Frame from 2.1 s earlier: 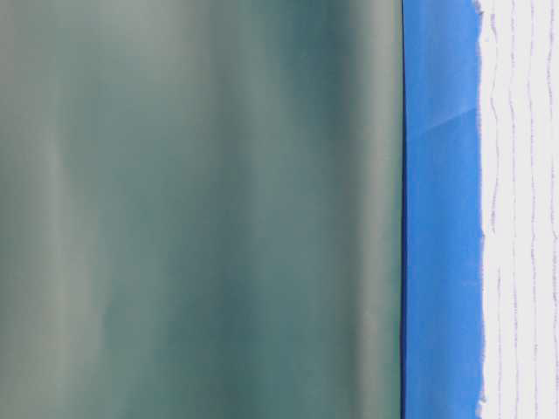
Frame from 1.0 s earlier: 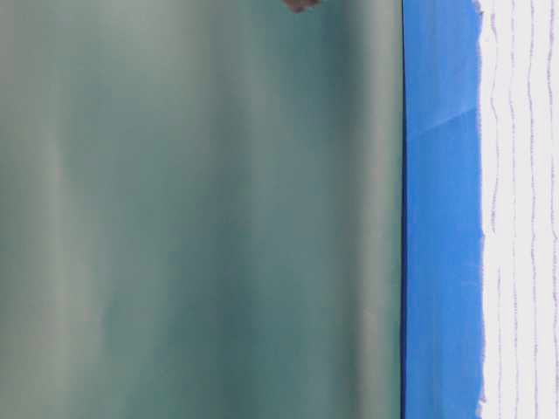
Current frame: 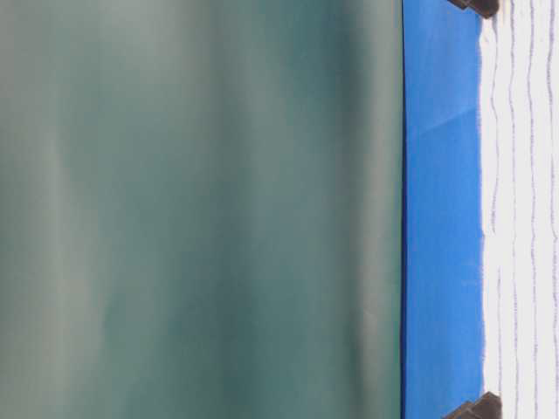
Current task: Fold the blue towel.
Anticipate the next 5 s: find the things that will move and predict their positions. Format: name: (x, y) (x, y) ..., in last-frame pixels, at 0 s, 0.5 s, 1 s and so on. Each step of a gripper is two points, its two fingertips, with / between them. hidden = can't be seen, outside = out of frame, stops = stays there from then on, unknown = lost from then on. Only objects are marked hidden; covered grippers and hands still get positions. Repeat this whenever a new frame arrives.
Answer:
white towel with blue stripes: (522, 211) (520, 210) (508, 207) (493, 207) (482, 208) (475, 204) (525, 267) (550, 349) hidden hidden hidden
left gripper: (500, 400)/(489, 394) (491, 400)/(482, 394) (465, 400)/(456, 393) (435, 406)/(426, 400) (415, 417)/(405, 413) outside outside outside outside outside outside
right gripper: (496, 12)/(487, 17) (488, 10)/(479, 15) (447, 12)/(437, 19) (414, 9)/(405, 14) (405, 0)/(398, 3) outside outside outside outside outside outside

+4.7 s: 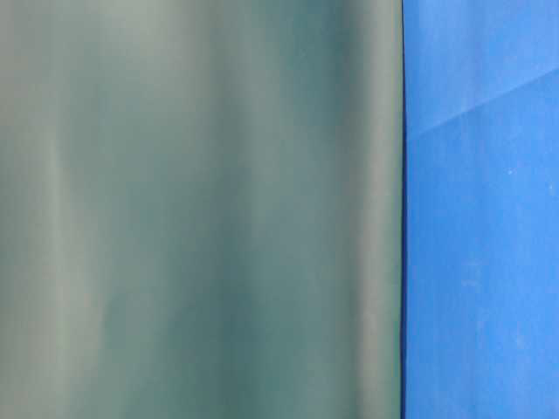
white towel with blue stripes: hidden hidden (554, 86) (532, 173) (480, 201) (471, 212) (445, 180) (430, 104) (442, 74) (459, 85) (480, 143)
left gripper: outside outside outside outside outside (366, 318)/(355, 308) (349, 217)/(339, 209) (337, 66)/(326, 60) (358, 8)/(345, 3) (393, 7)/(379, 3) (447, 104)/(431, 99)
right gripper: outside outside outside outside outside (337, 53)/(329, 58) (319, 95)/(311, 100) (300, 139)/(292, 145) (314, 156)/(307, 161) (347, 165)/(340, 171) (368, 202)/(360, 208)

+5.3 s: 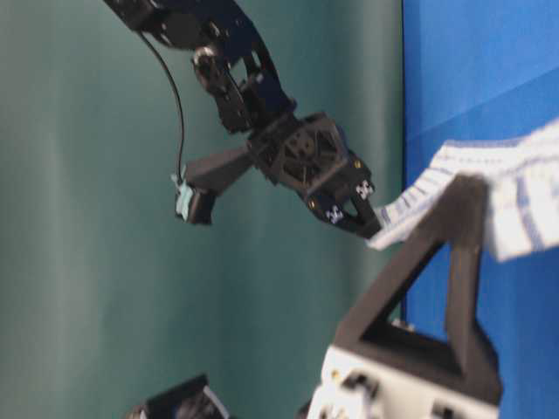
white towel with blue stripes: (493, 188) (498, 214) (500, 223) (502, 233) (505, 243) (505, 243) (505, 243) (504, 242) (498, 240) (487, 240) (464, 241)
left gripper: (484, 182)/(466, 176) (545, 256)/(527, 249) (470, 282)/(455, 275) (396, 307)/(383, 301) (321, 332)/(310, 327) (337, 301)/(327, 296) (402, 275)/(393, 272) (447, 278)/(440, 274) (444, 279)/(437, 275) (415, 273)/(407, 269) (365, 278)/(356, 273)
right gripper: (379, 230)/(371, 237) (409, 256)/(401, 262) (393, 230)/(385, 236) (377, 205)/(370, 211) (361, 179)/(354, 185) (372, 179)/(365, 185) (426, 183)/(419, 189) (457, 192)/(450, 199) (450, 190)/(443, 196) (434, 189)/(427, 195) (388, 192)/(380, 199)

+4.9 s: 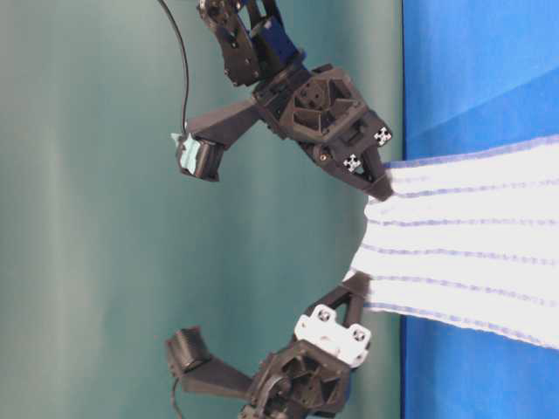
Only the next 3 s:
white towel with blue stripes: (466, 241) (454, 242) (468, 239) (500, 232) (534, 226) (536, 233) (538, 237)
left gripper: (369, 278)/(360, 272) (350, 281)/(341, 276) (399, 302)/(386, 294) (489, 331)/(479, 322) (557, 337)/(556, 328) (557, 341)/(556, 332) (557, 344)/(556, 335)
right gripper: (391, 193)/(383, 200) (376, 189)/(366, 196) (398, 170)/(386, 179) (481, 156)/(466, 165) (545, 145)/(531, 156) (554, 137)/(546, 147) (557, 133)/(556, 142)

